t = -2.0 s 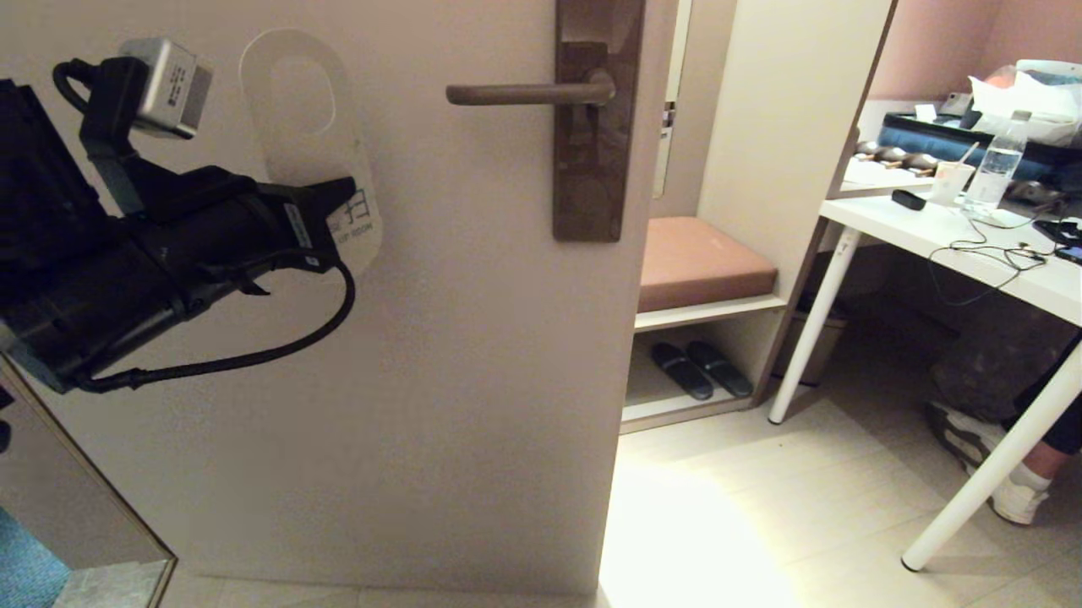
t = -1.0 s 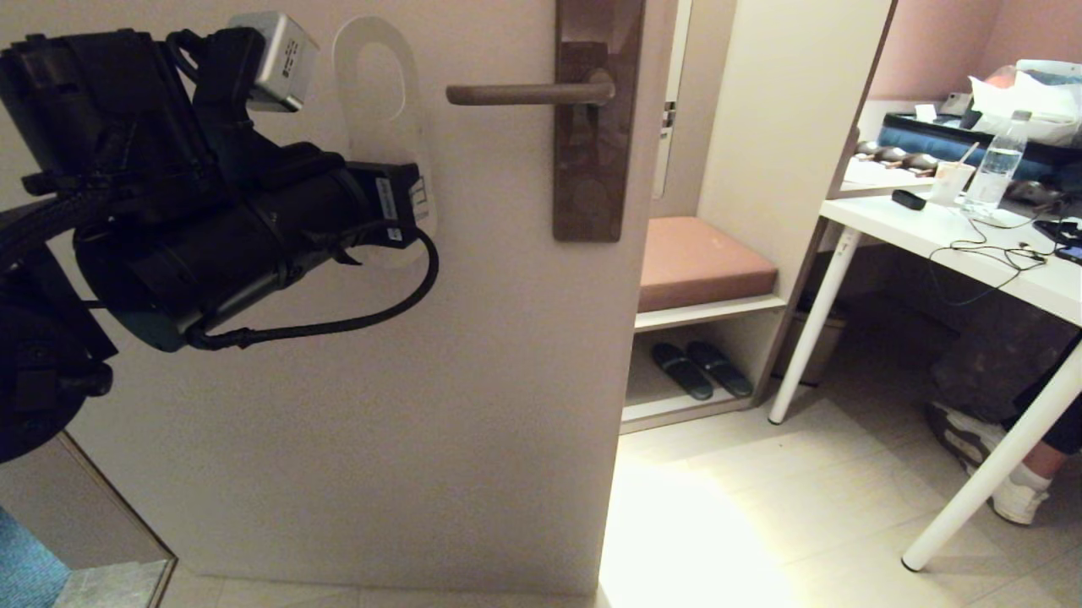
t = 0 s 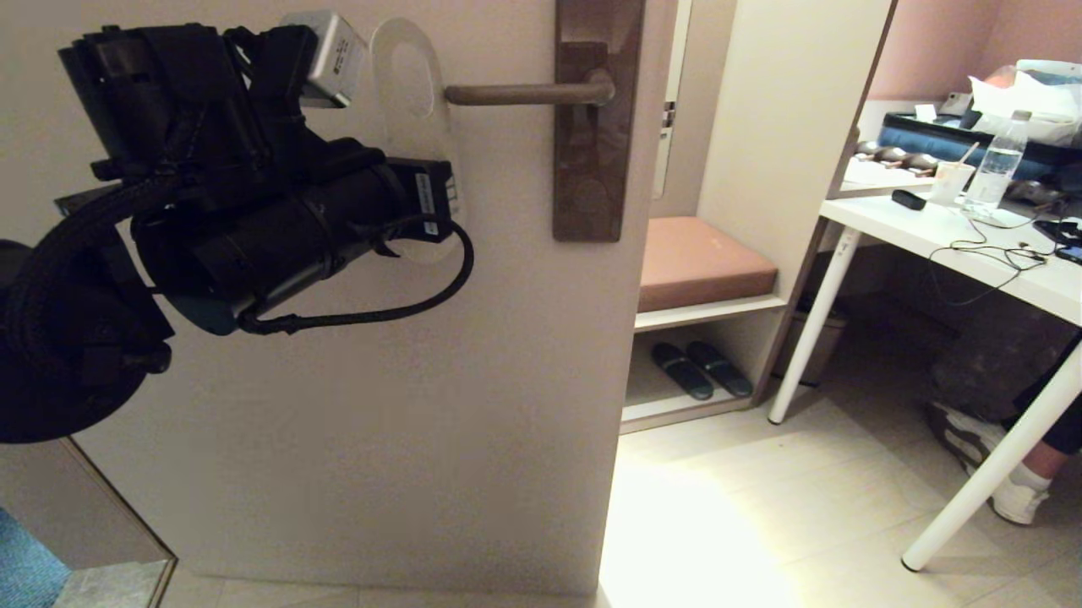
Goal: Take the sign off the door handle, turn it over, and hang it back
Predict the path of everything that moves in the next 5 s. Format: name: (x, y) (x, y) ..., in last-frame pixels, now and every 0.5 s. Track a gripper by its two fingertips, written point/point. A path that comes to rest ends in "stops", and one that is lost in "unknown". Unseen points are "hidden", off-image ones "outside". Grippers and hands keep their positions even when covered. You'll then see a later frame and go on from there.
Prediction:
do-not-disturb door sign: (416, 144) (426, 148) (431, 147) (444, 152) (458, 154) (478, 156) (504, 163) (527, 166) (543, 167) (553, 171) (560, 174)
robot's left gripper: (443, 169)/(445, 169) (459, 171)/(462, 171) (463, 168)/(466, 169) (469, 175)/(472, 175) (474, 175)/(477, 175) (496, 176)/(499, 176) (531, 184)/(534, 184) (546, 192)/(549, 192) (556, 185)/(559, 185) (560, 185)/(571, 187) (537, 178)/(608, 190)

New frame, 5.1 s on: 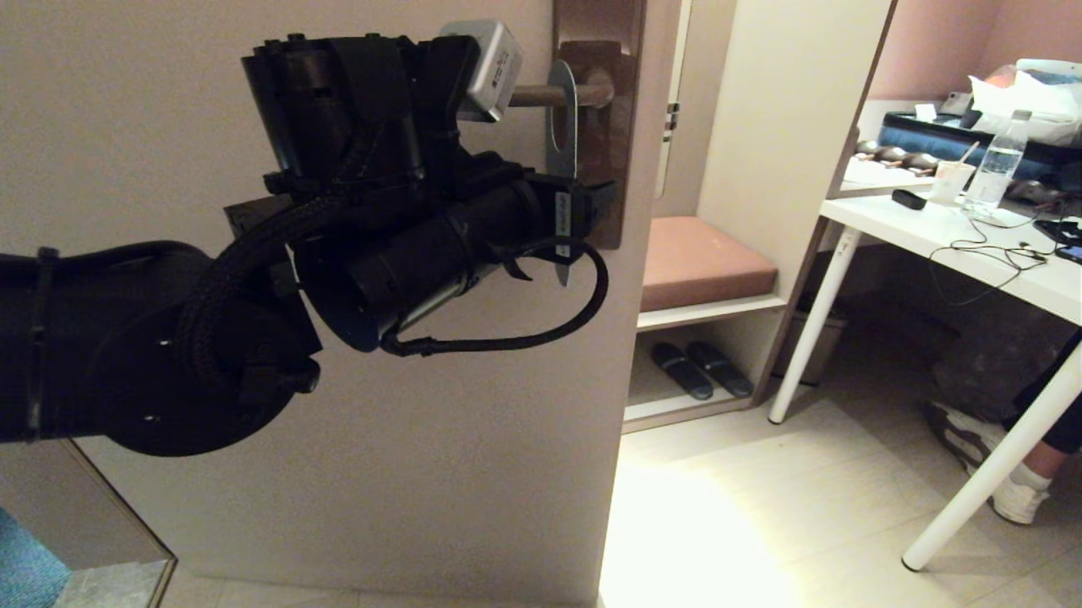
do-not-disturb door sign: (561, 174) (560, 174) (561, 173) (560, 174) (564, 173) (574, 172) (594, 169) stops
robot's left gripper: (532, 175)/(612, 189) (481, 174)/(584, 190) (446, 164)/(522, 173) (496, 168)/(498, 168) (534, 176)/(536, 177) (567, 160)/(569, 160) (588, 160)/(590, 160) (613, 152)/(616, 152) (630, 151)/(632, 152) (631, 160)/(633, 160) (616, 161)/(618, 162)

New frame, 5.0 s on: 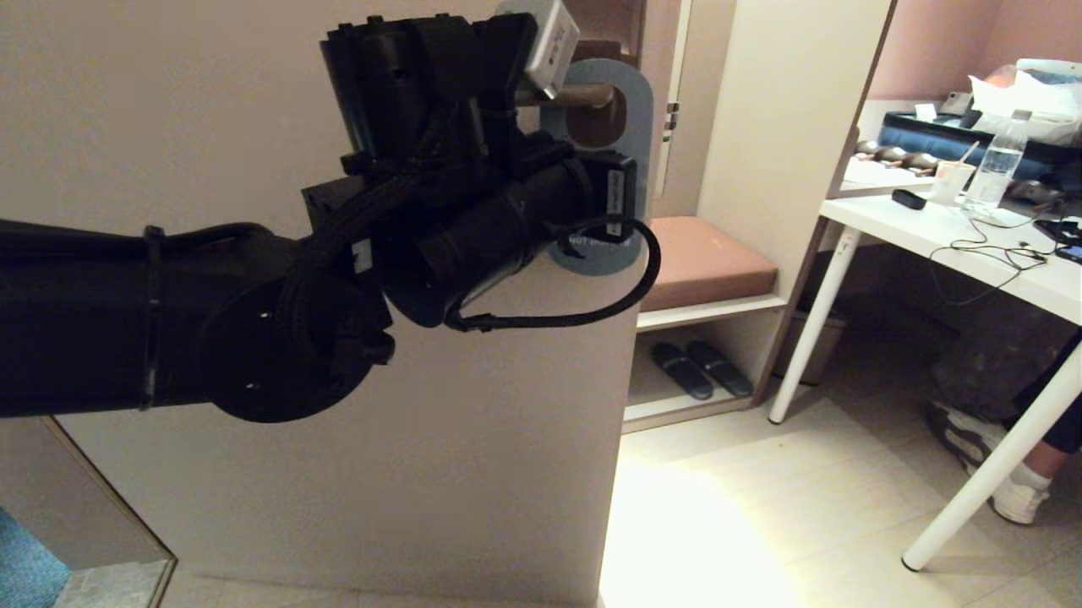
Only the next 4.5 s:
robot's left gripper: (616, 161)/(618, 162) (550, 180)/(552, 180) (392, 242)/(394, 242) (206, 436)/(208, 437) (140, 588)/(142, 589) outside outside outside stops

